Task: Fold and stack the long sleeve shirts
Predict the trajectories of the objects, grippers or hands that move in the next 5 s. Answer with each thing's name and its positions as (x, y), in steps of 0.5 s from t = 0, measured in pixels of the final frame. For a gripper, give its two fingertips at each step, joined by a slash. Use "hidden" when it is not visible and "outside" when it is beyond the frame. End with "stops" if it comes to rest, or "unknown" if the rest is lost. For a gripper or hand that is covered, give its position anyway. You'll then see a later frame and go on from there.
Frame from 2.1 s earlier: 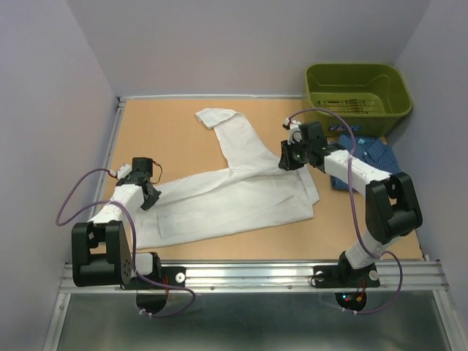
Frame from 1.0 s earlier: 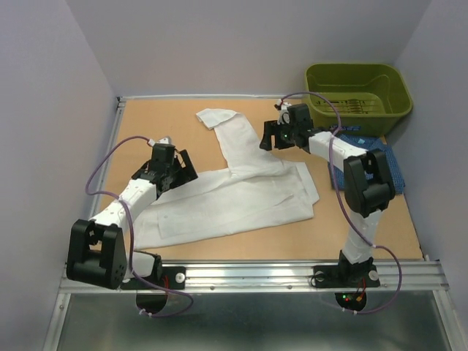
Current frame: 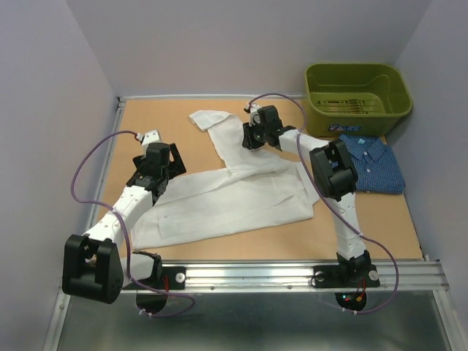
white long sleeve shirt: (229, 190) (229, 191) (227, 198) (227, 200) (227, 200) (227, 200) (227, 200) (226, 200) (226, 200) (227, 197) (227, 196)
robot's left gripper: (155, 173)/(178, 165) (153, 171)/(175, 163) (150, 168)/(173, 158) (169, 165)/(190, 159) (170, 182)/(190, 172) (157, 192)/(174, 179) (153, 194)/(170, 181) (150, 193)/(166, 180) stops
robot's right gripper: (243, 145)/(246, 144) (240, 139)/(240, 139) (238, 208)/(239, 204) (256, 203)/(270, 187) (283, 173)/(298, 173) (280, 166)/(288, 167) (279, 167)/(285, 167) (280, 167)/(285, 167) (281, 169)/(281, 169) (292, 157)/(292, 157) (291, 152)/(291, 152)

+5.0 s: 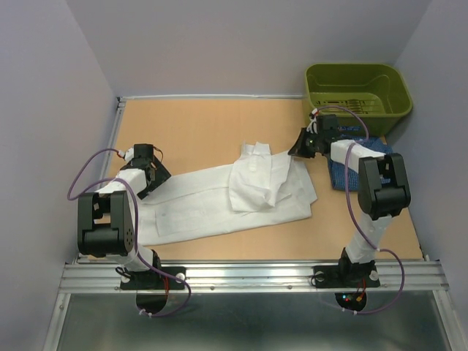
white long sleeve shirt: (227, 196) (227, 194) (227, 194) (227, 194) (227, 194) (227, 195) (225, 198) (223, 200) (223, 200) (222, 199) (221, 181)
robot's left gripper: (147, 193)/(164, 180) (147, 193)/(163, 180) (141, 180)/(159, 166) (137, 178)/(157, 165) (138, 176)/(158, 163) (139, 175)/(160, 163) (144, 174)/(165, 163) (158, 182)/(176, 170) (159, 189)/(176, 175) (161, 189)/(177, 174) (162, 164)/(178, 151)
robot's right gripper: (291, 152)/(291, 152) (289, 148)/(291, 148) (284, 127)/(298, 129) (261, 153)/(274, 155) (258, 160)/(268, 163) (257, 161)/(257, 161) (227, 178)/(227, 178) (231, 241)/(233, 232) (254, 196)/(263, 186) (281, 182)/(293, 181) (281, 166)/(292, 168)

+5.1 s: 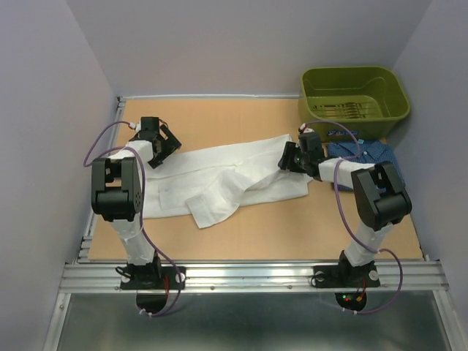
robot's left gripper: (162, 161)/(178, 148) (177, 166)/(197, 157) (184, 205)/(203, 196) (192, 202)/(209, 195) (203, 198)/(203, 198) (196, 164)/(196, 164) (198, 168)/(198, 168) (202, 157)/(202, 157) (207, 185)/(207, 185) (209, 179)/(209, 179) (210, 177)/(210, 177)
robot's right gripper: (280, 164)/(291, 166) (276, 156)/(293, 157) (274, 172)/(290, 169) (274, 173)/(289, 170) (274, 173)/(289, 170) (276, 170)/(291, 166) (276, 163)/(292, 159) (273, 154)/(289, 150) (265, 149)/(277, 147) (262, 147)/(268, 146) (262, 141)/(267, 141)

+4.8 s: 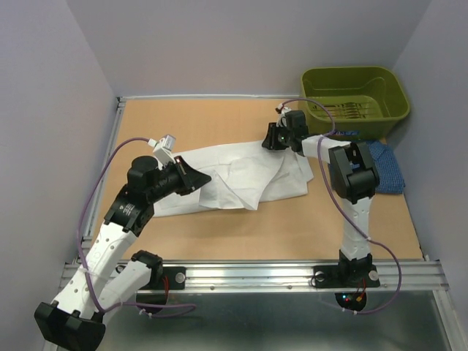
robot's left gripper: (210, 177)/(210, 177) (210, 178)/(210, 178) (200, 173)/(200, 173) (174, 163)/(174, 161) (151, 156)/(160, 136) (175, 168)/(197, 166) (184, 176)/(193, 177) (192, 159)/(192, 159) (179, 170)/(179, 170) (171, 165)/(178, 164) (145, 148)/(164, 143)
robot's right gripper: (263, 145)/(268, 144) (261, 138)/(267, 138) (264, 128)/(276, 125) (268, 158)/(282, 154) (269, 162)/(283, 157) (268, 169)/(281, 163) (269, 174)/(282, 169) (269, 174)/(282, 169) (268, 175)/(282, 170) (264, 173)/(278, 170) (262, 172)/(275, 169)

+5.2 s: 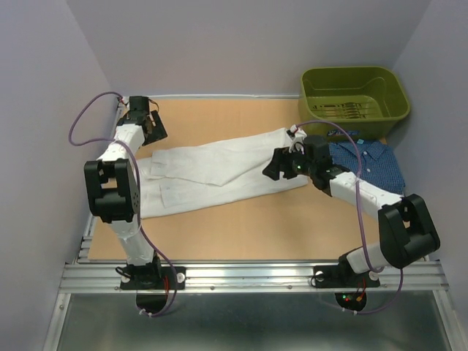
robot's left gripper: (140, 146)/(160, 138) (144, 166)/(159, 156) (148, 172)/(162, 163) (154, 172)/(166, 164) (162, 171)/(163, 171) (160, 170)/(160, 170) (148, 196)/(158, 186) (159, 170)/(171, 161) (169, 190)/(170, 187) (165, 186)/(166, 184) (160, 190)/(166, 181)
robot's right gripper: (262, 171)/(275, 168) (263, 178)/(276, 174) (263, 179)/(276, 176) (263, 179)/(276, 175) (263, 177)/(276, 173) (264, 176)/(276, 173) (264, 176)/(277, 172) (234, 176)/(245, 173) (205, 185)/(215, 185) (229, 166)/(238, 168) (255, 151)/(265, 153)

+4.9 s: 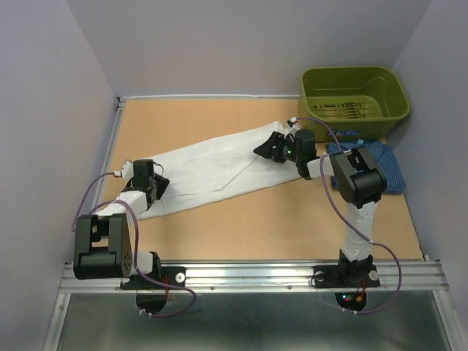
white long sleeve shirt: (219, 170) (219, 171) (218, 173) (216, 173) (215, 173) (211, 173) (221, 176) (228, 178) stops
robot's left gripper: (162, 188)/(166, 182) (157, 190)/(167, 177) (161, 188)/(171, 177) (165, 204)/(176, 191) (159, 168)/(171, 160) (165, 171)/(176, 164) (185, 197)/(194, 188) (186, 187)/(196, 178) (202, 173)/(209, 169) (209, 183)/(215, 180) (215, 181)/(215, 181)
robot's right gripper: (254, 151)/(264, 153) (266, 155)/(277, 154) (269, 172)/(277, 171) (263, 153)/(275, 152) (263, 160)/(274, 161) (263, 169)/(266, 170) (252, 140)/(257, 140) (251, 140)/(263, 138) (244, 188)/(255, 186) (249, 198)/(260, 196) (249, 199)/(261, 197)

